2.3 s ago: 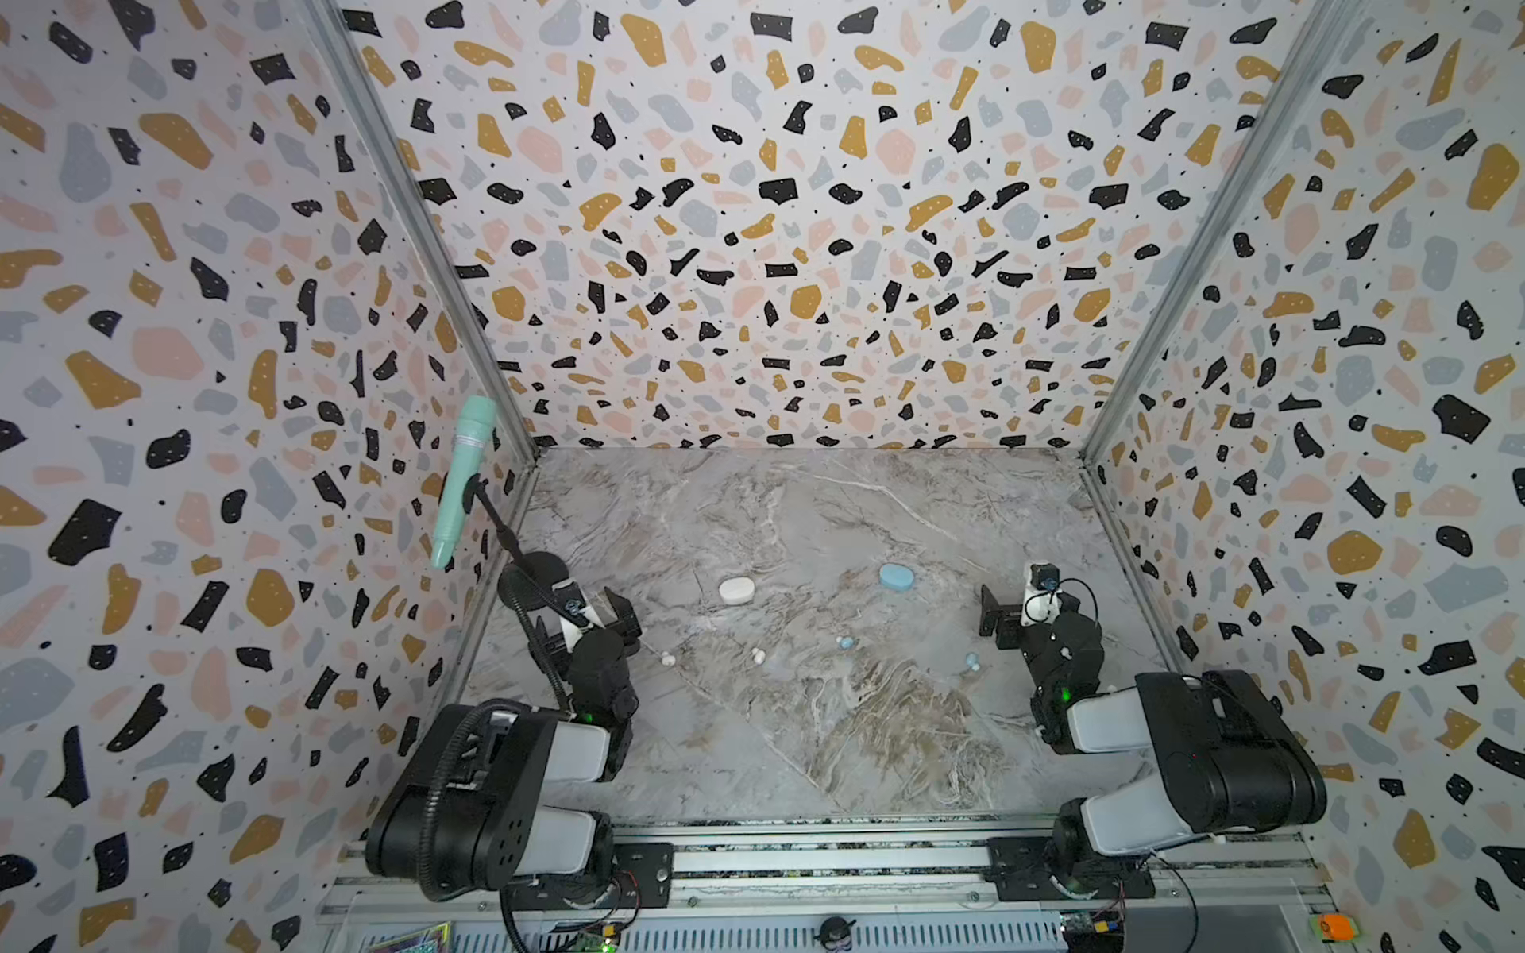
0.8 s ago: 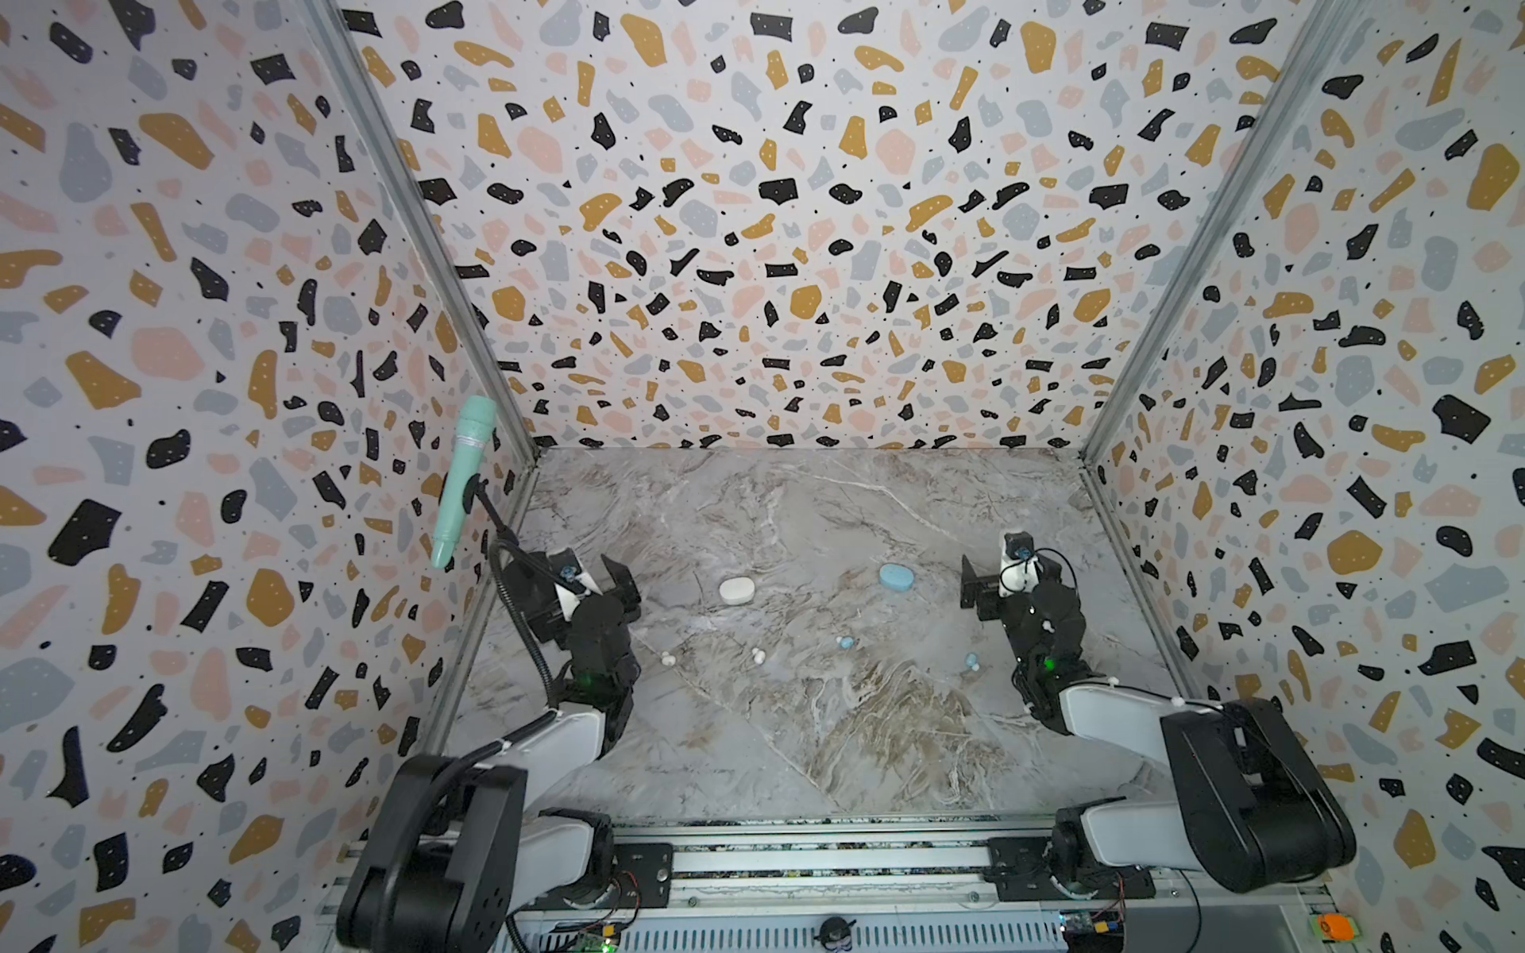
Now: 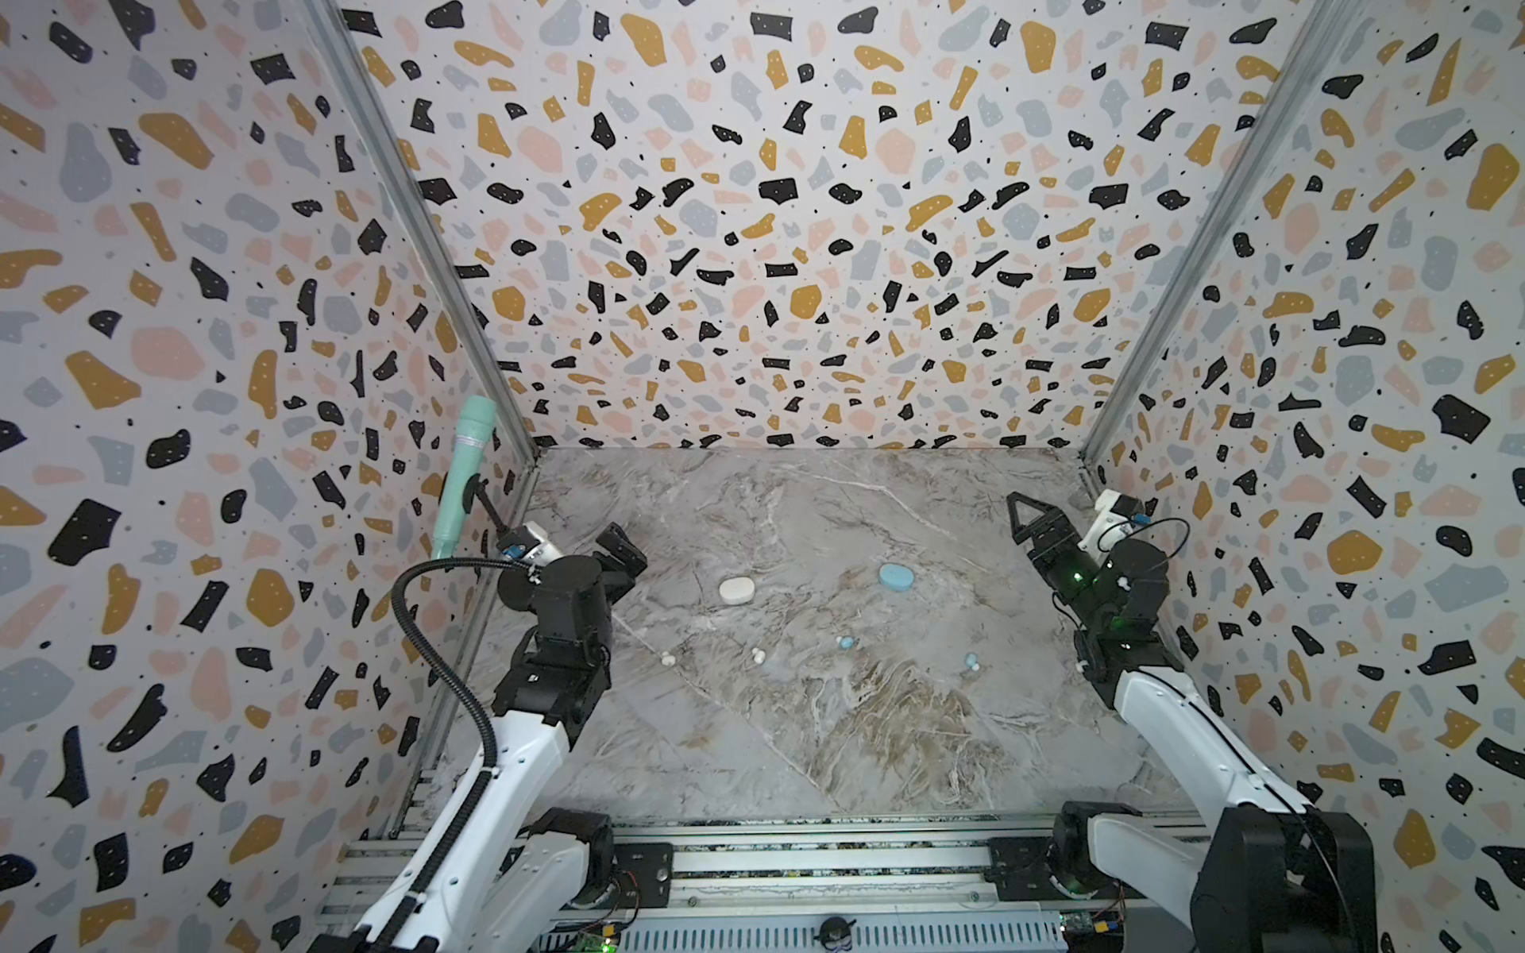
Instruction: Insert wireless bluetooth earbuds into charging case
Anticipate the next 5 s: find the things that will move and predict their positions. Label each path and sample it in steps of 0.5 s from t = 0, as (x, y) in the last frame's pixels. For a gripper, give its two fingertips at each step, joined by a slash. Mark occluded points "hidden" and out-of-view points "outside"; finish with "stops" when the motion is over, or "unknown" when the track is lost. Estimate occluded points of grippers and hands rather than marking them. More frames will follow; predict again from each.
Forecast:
robot's left gripper: (566, 571)/(616, 528) (622, 583)/(676, 550) (671, 574)/(729, 551) (700, 577)/(757, 564) (704, 591)/(760, 579) (707, 602)/(761, 592) (715, 594)/(764, 585) stops
robot's right gripper: (1014, 496)/(1035, 527) (955, 505)/(1002, 525) (918, 555)/(975, 564) (906, 585)/(963, 590) stops

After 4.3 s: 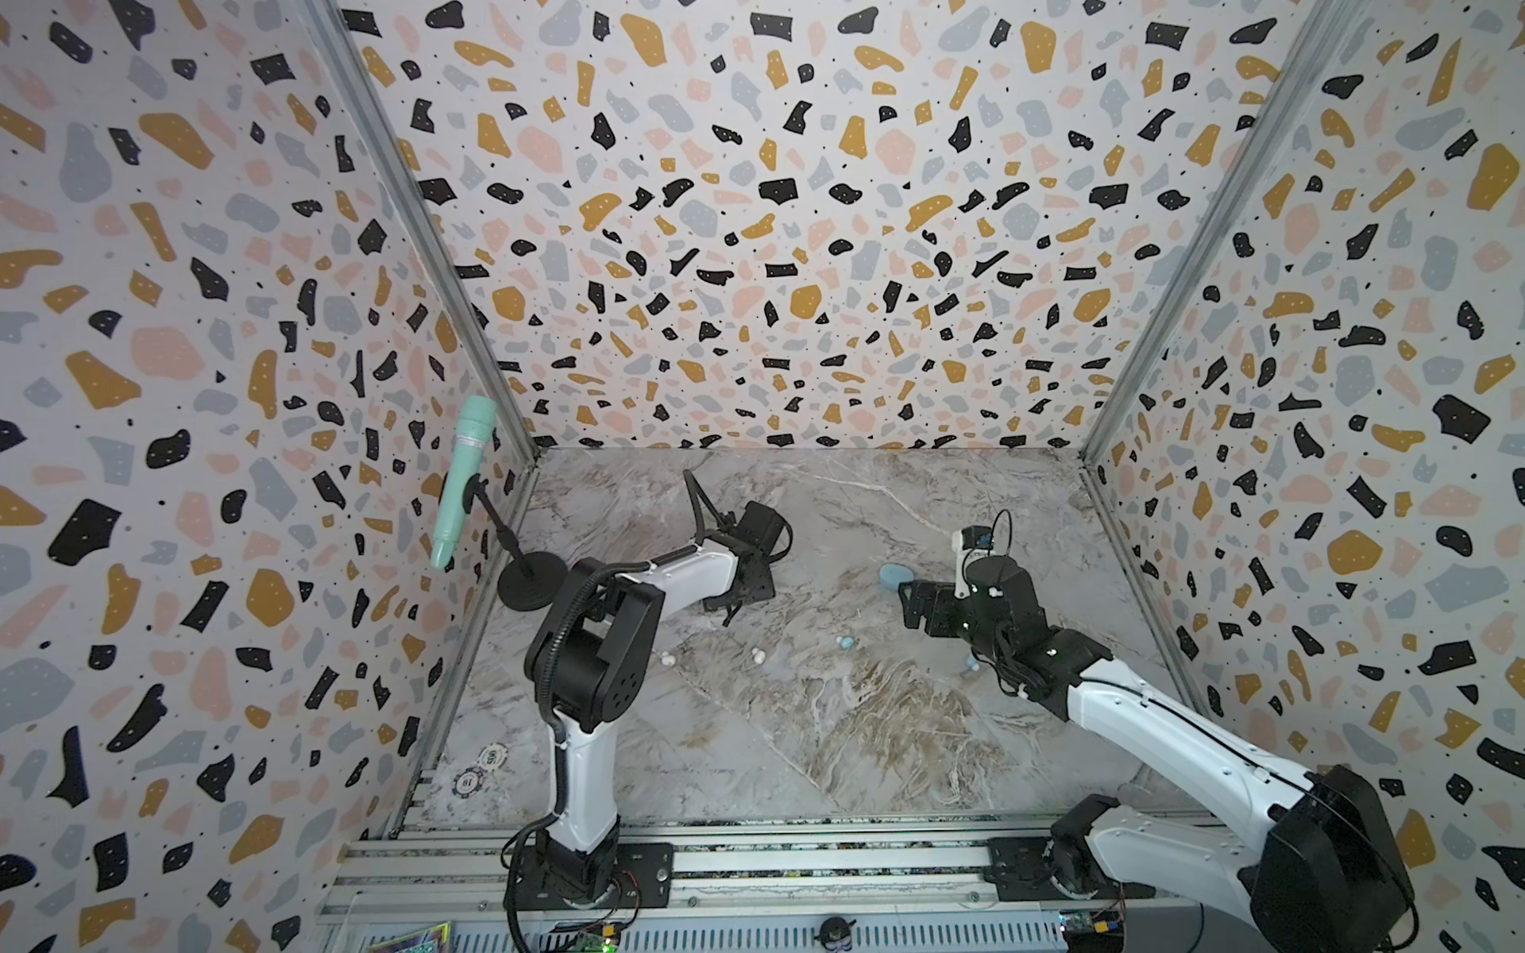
robot's left gripper: (719, 594)/(758, 587) (722, 594)/(756, 588) (747, 602)/(781, 599) (780, 617)/(815, 615) (777, 618)/(823, 616) (741, 530)/(806, 523) (586, 581)/(657, 556) (547, 603)/(621, 571) stops
robot's right gripper: (901, 587)/(955, 591) (901, 588)/(954, 592) (899, 588)/(953, 592) (903, 586)/(956, 591) (905, 593)/(961, 598) (892, 549)/(950, 563) (806, 583)/(864, 586) (761, 602)/(818, 604) (772, 613)/(823, 615) stops

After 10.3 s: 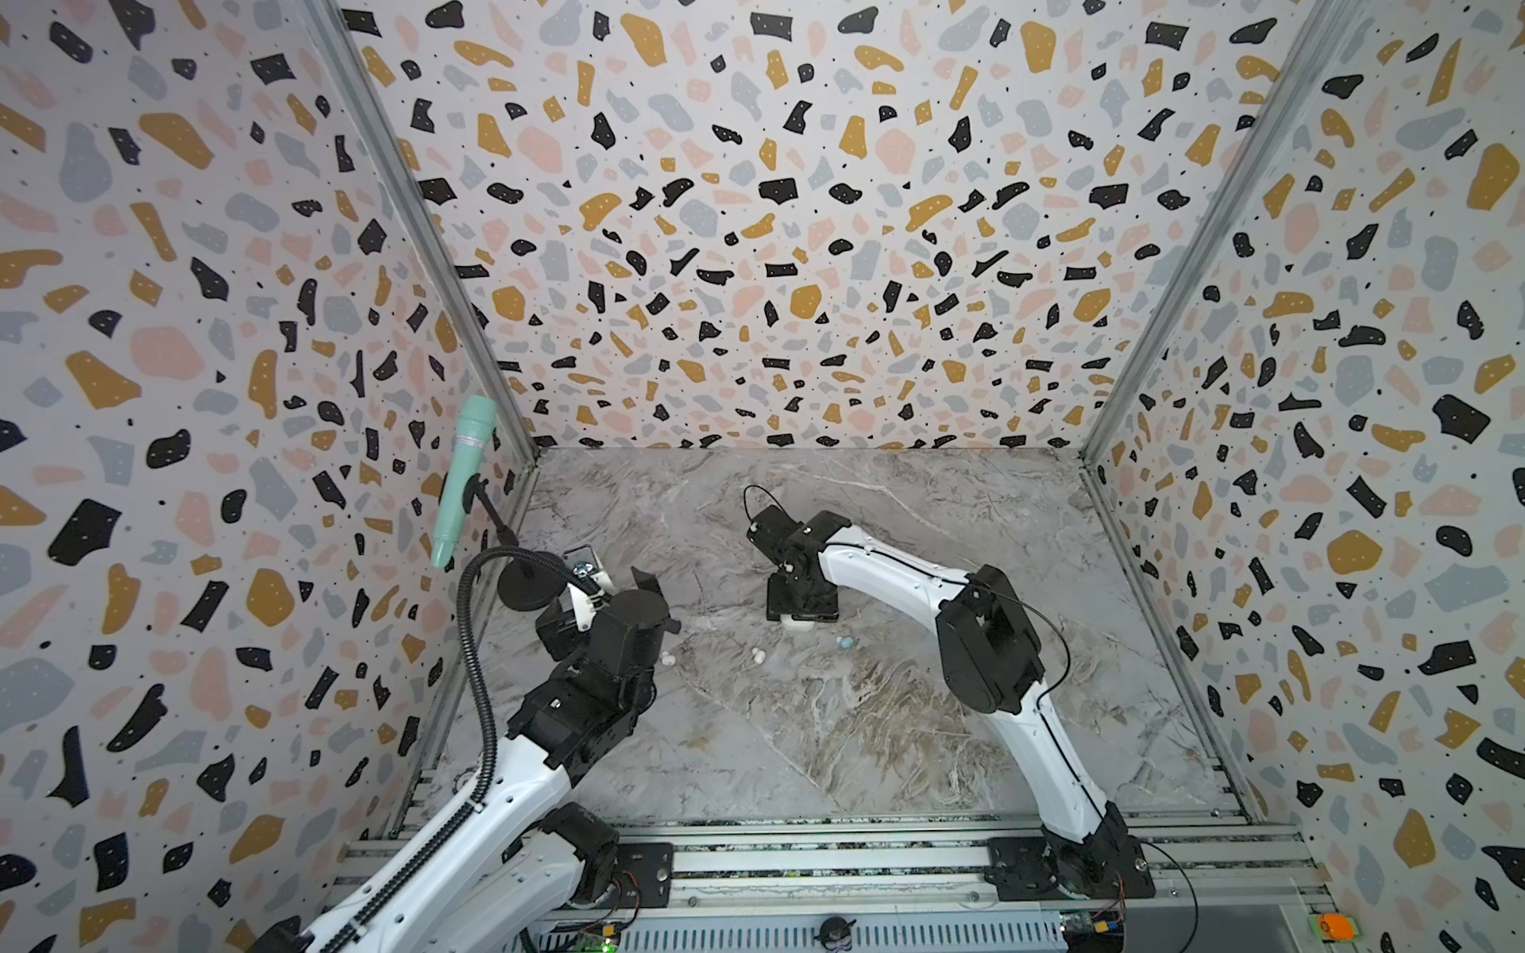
white earbud charging case: (796, 617) hidden hidden hidden hidden (794, 649) (789, 654) stops
robot's left gripper: (559, 600)/(631, 573) (559, 600)/(631, 573) (570, 592)/(644, 571) (639, 576)/(710, 592) (728, 599)/(774, 656) (763, 619)/(793, 685) (765, 627)/(791, 684) (772, 637)/(792, 683) stops
robot's right gripper: (778, 617)/(816, 619) (780, 620)/(815, 622) (784, 621)/(819, 622) (797, 605)/(830, 602) (800, 647)/(823, 632) (784, 670)/(802, 650) (780, 675)/(798, 654) stops

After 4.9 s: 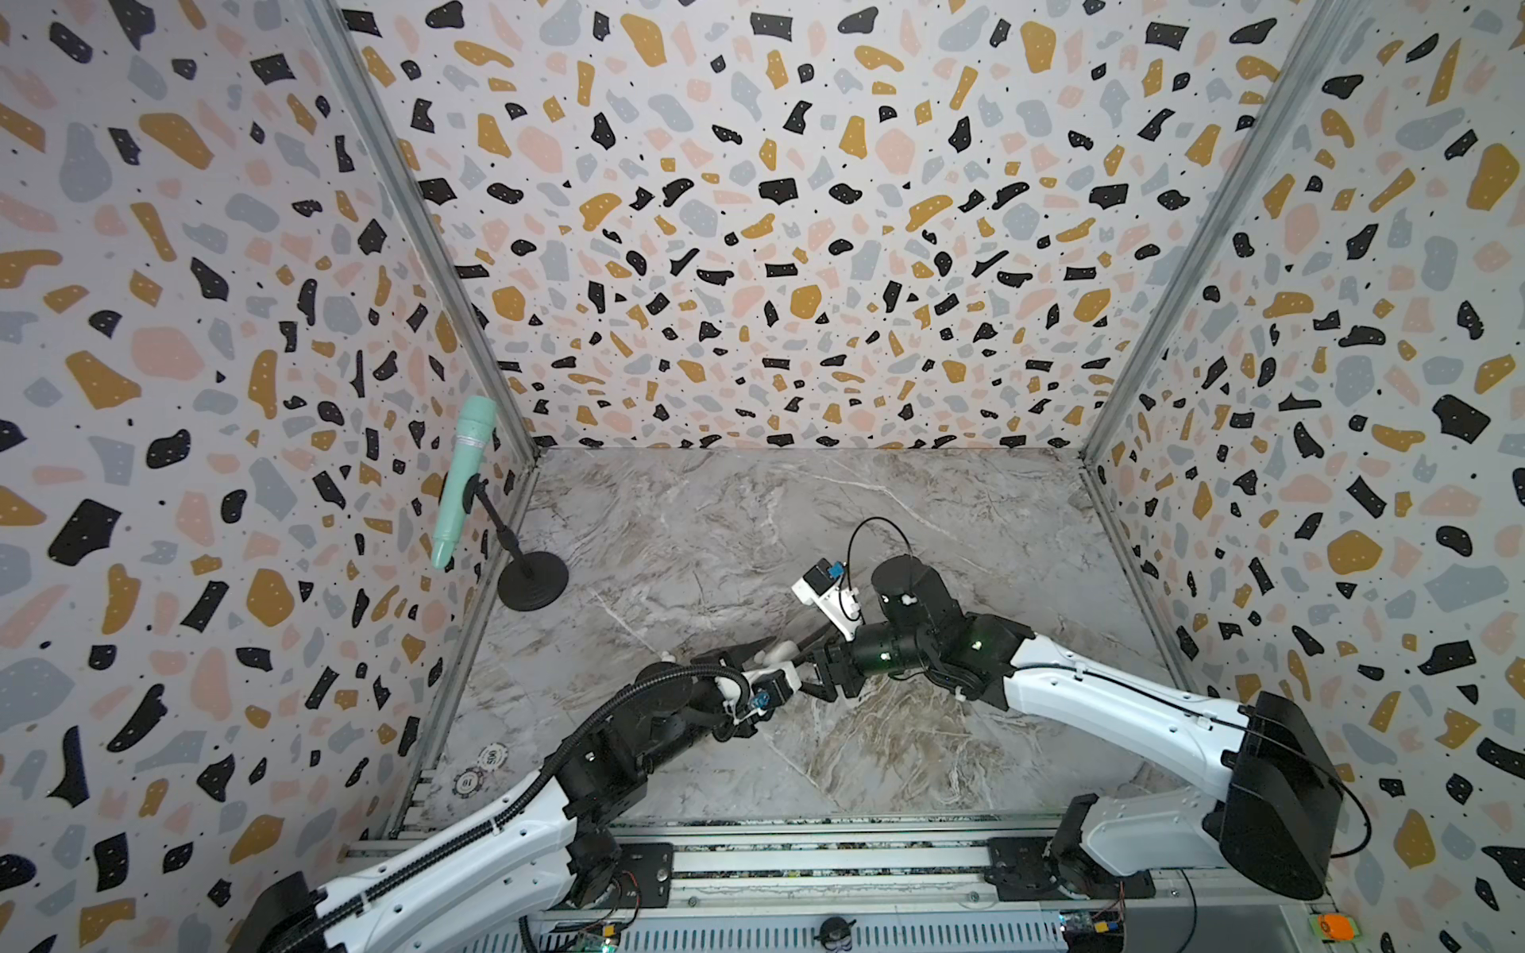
white earbud charging case: (782, 655) (779, 655) (779, 655) (777, 657) (777, 658) (777, 658) (777, 658) (777, 660) (784, 660) (792, 679) (799, 697)
robot's left gripper: (775, 640)/(791, 675) (776, 642)/(790, 673) (776, 643)/(789, 672) (777, 643)/(790, 674) (776, 644)/(790, 675) (776, 646)/(789, 676) (776, 647)/(788, 676) (778, 648)/(790, 676) (780, 641)/(794, 669) (791, 670)/(804, 700) (809, 693)/(816, 725)
robot's right gripper: (775, 678)/(791, 657) (772, 679)/(788, 658) (771, 679)/(787, 658) (770, 680)/(786, 659) (770, 681)/(786, 660) (769, 682)/(786, 661) (769, 682)/(785, 661) (770, 683)/(787, 662) (782, 668)/(810, 636) (811, 711)/(824, 651) (800, 733)/(820, 666)

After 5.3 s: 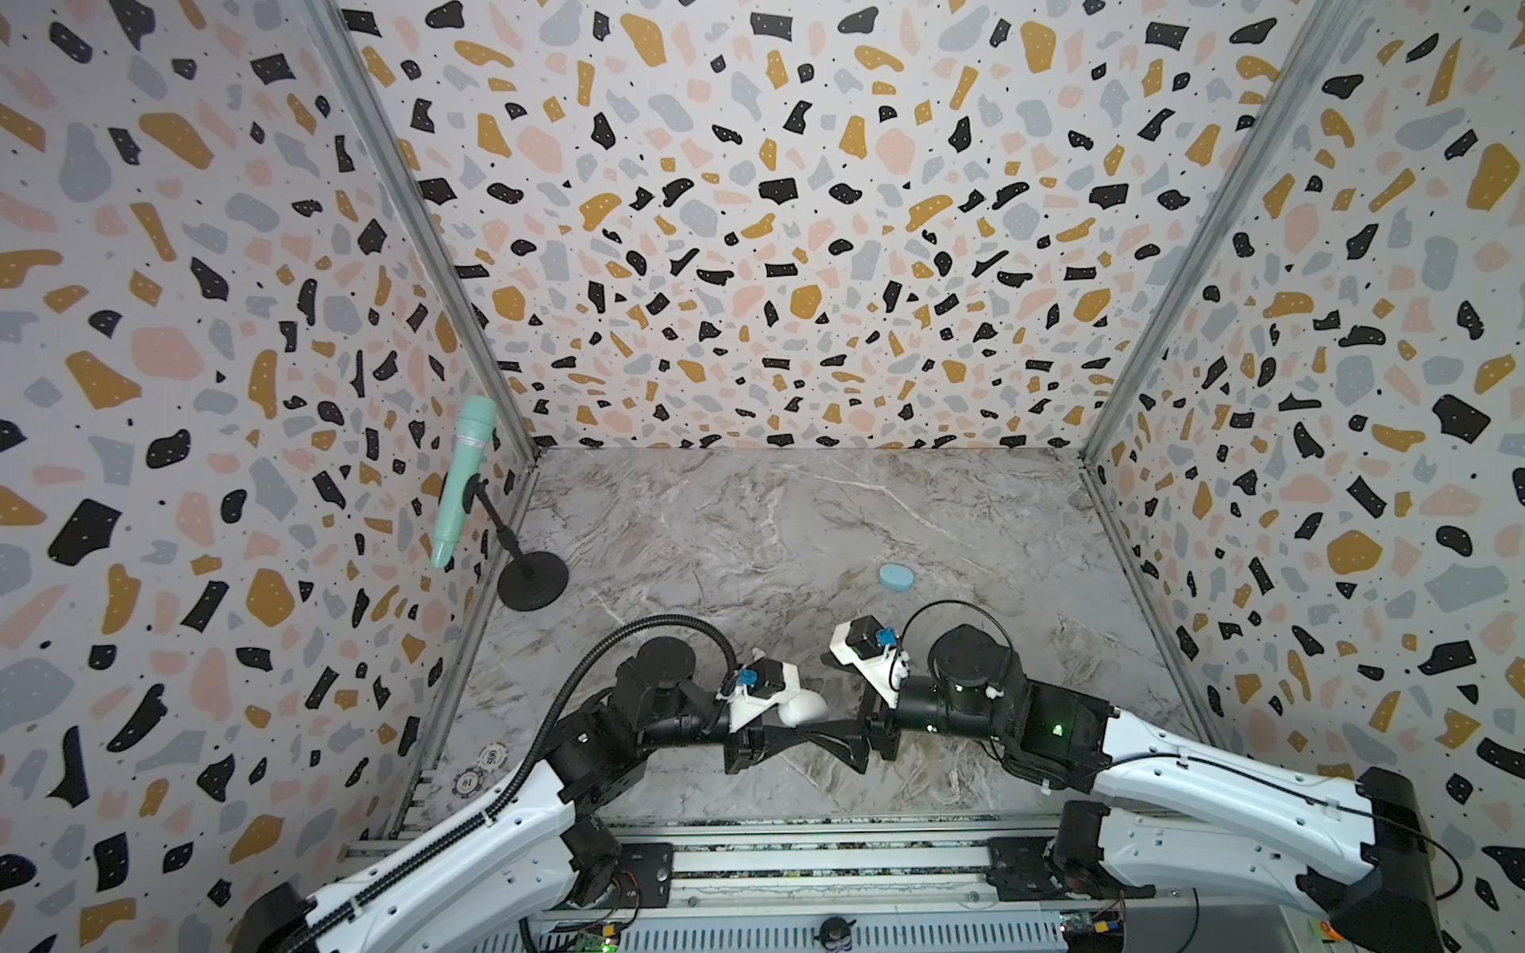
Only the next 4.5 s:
white earbud charging case: (803, 708) (798, 708) (796, 703) (796, 708) (796, 708) (797, 710) (798, 712) (803, 644) (797, 586) (784, 550)
robot's left gripper: (811, 701)/(816, 734) (809, 701)/(813, 735) (807, 698)/(812, 732) (808, 702)/(812, 737) (808, 704)/(812, 739) (811, 709)/(814, 743) (810, 711)/(813, 746) (787, 657)/(812, 731) (696, 591)/(759, 626) (555, 594)/(632, 565)
robot's right gripper: (798, 728)/(821, 662) (797, 728)/(821, 663) (798, 717)/(828, 654) (804, 690)/(837, 635) (805, 696)/(816, 669) (807, 696)/(810, 686) (807, 698)/(809, 691) (809, 664)/(813, 658) (819, 573)/(823, 569) (789, 544)/(793, 541)

